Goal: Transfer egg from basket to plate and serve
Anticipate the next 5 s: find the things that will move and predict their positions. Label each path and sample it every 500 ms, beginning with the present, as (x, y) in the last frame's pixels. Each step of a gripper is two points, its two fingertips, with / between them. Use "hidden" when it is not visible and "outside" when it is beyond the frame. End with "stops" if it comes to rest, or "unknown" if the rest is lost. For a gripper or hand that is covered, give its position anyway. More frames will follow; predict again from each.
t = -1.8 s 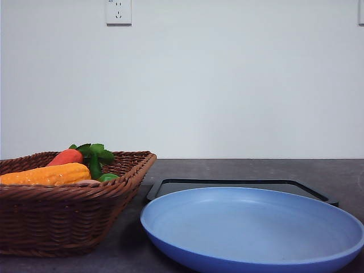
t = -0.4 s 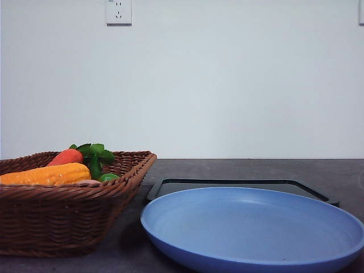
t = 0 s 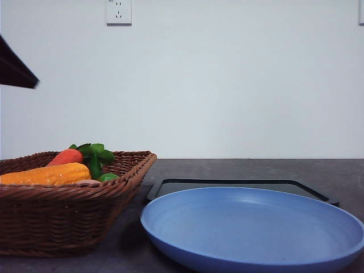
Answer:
blue plate: (253, 230) (253, 230) (253, 229) (266, 205) (279, 181) (286, 166) (288, 155) (289, 151) (289, 151) (291, 154) (295, 158)
brown egg: (86, 197) (86, 197) (86, 197) (86, 197) (86, 197) (86, 197) (86, 197) hidden (82, 172) (122, 156) (186, 149)
left gripper: (37, 84)/(0, 117) (71, 101)/(51, 129) (74, 98)/(52, 129) (82, 112)/(53, 146) (90, 127)/(55, 164) (98, 151)/(58, 180) (106, 181)/(62, 195) (105, 191)/(65, 201) (104, 173)/(63, 185) (142, 148)/(102, 158) (207, 143)/(166, 152)
right gripper: outside (357, 147)/(363, 165) (323, 198)/(342, 212) (338, 183)/(351, 200) (353, 168)/(361, 187) (360, 156)/(363, 176) (363, 145)/(363, 165) (363, 141)/(363, 161) (363, 141)/(363, 161) outside outside

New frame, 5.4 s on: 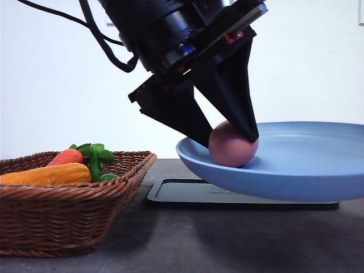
blue plate: (299, 161) (275, 165) (250, 170) (233, 175) (227, 181) stops
brown egg: (233, 144) (225, 153) (216, 163) (211, 171) (211, 177) stops
left gripper: (254, 139)/(214, 147) outside outside outside outside outside (68, 1)/(26, 0) (39, 47)/(35, 48) (14, 51)/(12, 54) (1, 40)/(0, 44) outside
right gripper: outside outside outside (283, 174)/(291, 179) (272, 177)/(285, 187) (295, 157)/(305, 165) (330, 129)/(336, 131) (337, 97)/(342, 100) (337, 66)/(340, 71) (335, 48)/(337, 52) (334, 46)/(336, 50)

